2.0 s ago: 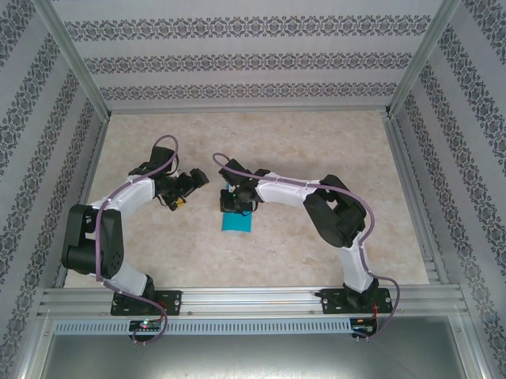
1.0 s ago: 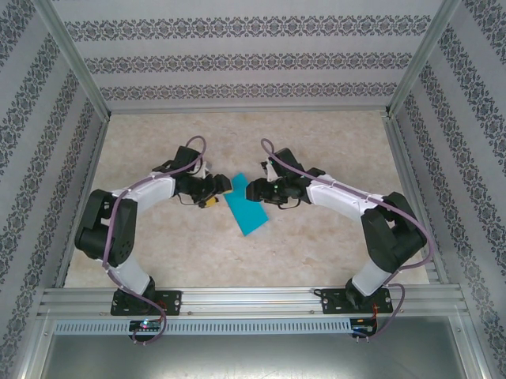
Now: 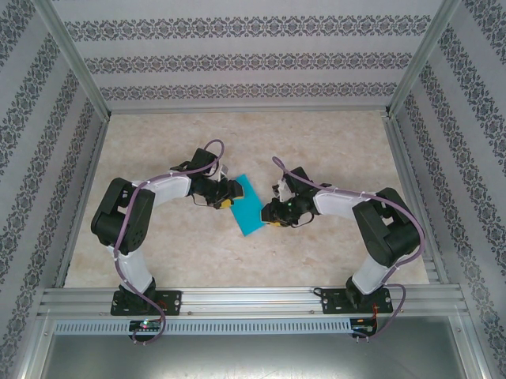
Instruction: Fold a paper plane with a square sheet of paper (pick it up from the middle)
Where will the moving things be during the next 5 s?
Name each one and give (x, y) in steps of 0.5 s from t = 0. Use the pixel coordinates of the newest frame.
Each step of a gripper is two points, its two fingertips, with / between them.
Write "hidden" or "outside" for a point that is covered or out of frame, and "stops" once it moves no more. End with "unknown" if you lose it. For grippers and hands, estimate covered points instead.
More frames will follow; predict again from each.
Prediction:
robot's right gripper: (262, 220)/(267, 222) (264, 220)/(266, 221) (258, 223)/(259, 223) (261, 220)/(265, 223) (261, 219)/(261, 219) (250, 212)/(250, 212) (243, 206)/(243, 206) stops

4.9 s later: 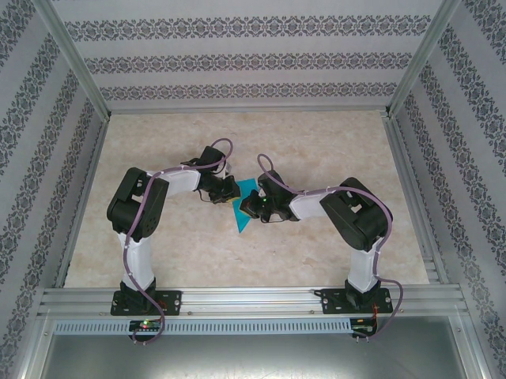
robot's left gripper: (238, 198)/(240, 197) (238, 198)/(240, 197) (238, 198)/(240, 197) (233, 196)/(236, 195) (221, 194)/(225, 191) (228, 203)/(230, 202) (236, 207)/(236, 207) stops
robot's right gripper: (241, 209)/(241, 209) (240, 209)/(240, 209) (238, 209)/(238, 209) (239, 209)/(239, 209) (234, 205)/(239, 209) (239, 209)/(239, 209) (239, 209)/(239, 209) (240, 209)/(240, 209) (244, 206)/(244, 206) (251, 210)/(251, 210) (253, 211)/(253, 211)

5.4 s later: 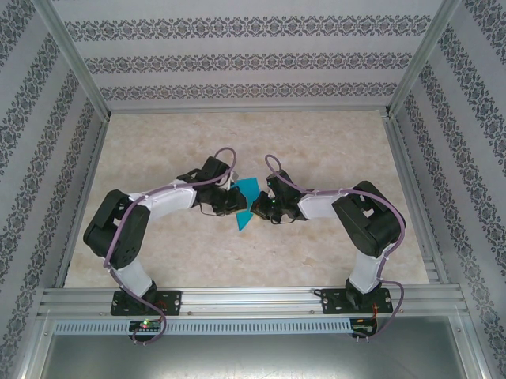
robot's left gripper: (244, 209)/(247, 208) (245, 226)/(246, 225) (245, 225)/(246, 224) (243, 225)/(244, 225) (243, 226)/(244, 226) (243, 226)/(243, 226) (242, 226)/(243, 226) (238, 227)/(239, 227) (239, 226)/(239, 226) stops
robot's right gripper: (253, 211)/(253, 211) (253, 211)/(253, 211) (253, 211)/(253, 211) (253, 211)/(253, 211) (251, 207)/(251, 207) (253, 212)/(253, 212) (272, 194)/(272, 194) (250, 211)/(250, 211) (272, 198)/(272, 198) (252, 207)/(252, 207) (253, 211)/(253, 211)

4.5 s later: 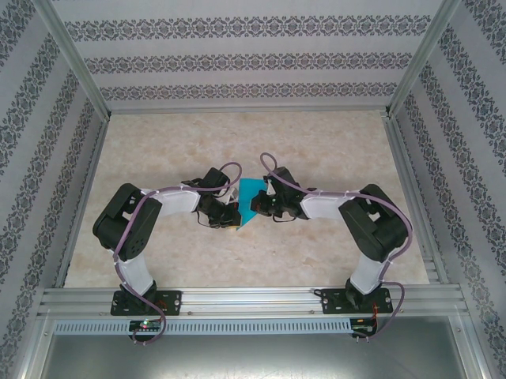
robot's left gripper: (239, 226)/(239, 226) (240, 223)/(240, 223) (244, 221)/(245, 221) (241, 228)/(242, 228) (232, 240)/(232, 240) (242, 219)/(242, 219) (242, 227)/(243, 227) (241, 226)/(242, 226) stops
robot's right gripper: (252, 207)/(252, 207) (253, 211)/(253, 211) (253, 211)/(253, 211) (252, 211)/(252, 211) (251, 212)/(251, 212) (251, 212)/(251, 212) (250, 210)/(250, 210) (244, 216)/(244, 216) (245, 216)/(245, 216) (252, 211)/(252, 211) (274, 192)/(275, 193)

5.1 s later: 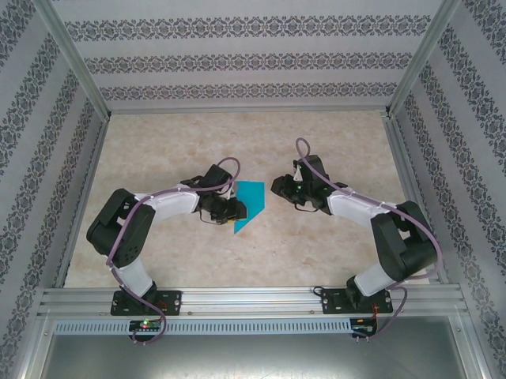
turquoise sheet of paper: (248, 203) (248, 203) (248, 203) (248, 203) (248, 203) (250, 200) (251, 197) (256, 198) (261, 200) stops
robot's left gripper: (238, 220)/(245, 218) (241, 209)/(244, 208) (240, 211)/(241, 210) (240, 211)/(241, 210) (240, 211)/(241, 210) (239, 210)/(240, 209) (229, 197)/(237, 195) (219, 187)/(239, 185) (223, 199)/(245, 204) (244, 204)/(258, 219) (255, 205)/(260, 211)
robot's right gripper: (273, 188)/(278, 191) (267, 199)/(276, 205) (259, 202)/(267, 207) (255, 202)/(263, 207) (258, 203)/(265, 208) (252, 203)/(256, 206) (256, 200)/(256, 200) (266, 186)/(266, 186) (264, 195)/(264, 195) (264, 200)/(265, 200) (264, 199)/(267, 202)

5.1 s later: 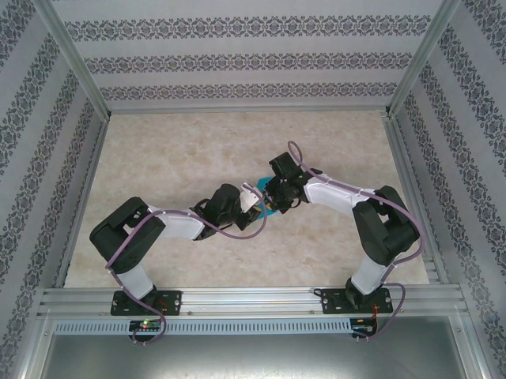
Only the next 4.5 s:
robot's left gripper: (256, 205)/(260, 210) (255, 206)/(260, 212) (257, 210)/(259, 213) (257, 212)/(259, 213) (253, 211)/(254, 211) (249, 210)/(250, 210) (249, 211)/(249, 211) (248, 211)/(251, 210) (241, 203)/(244, 203) (247, 212)/(249, 211)
robot's right gripper: (263, 199)/(267, 204) (266, 201)/(267, 203) (265, 199)/(270, 205) (273, 183)/(284, 196) (264, 190)/(276, 199) (257, 201)/(268, 208) stops

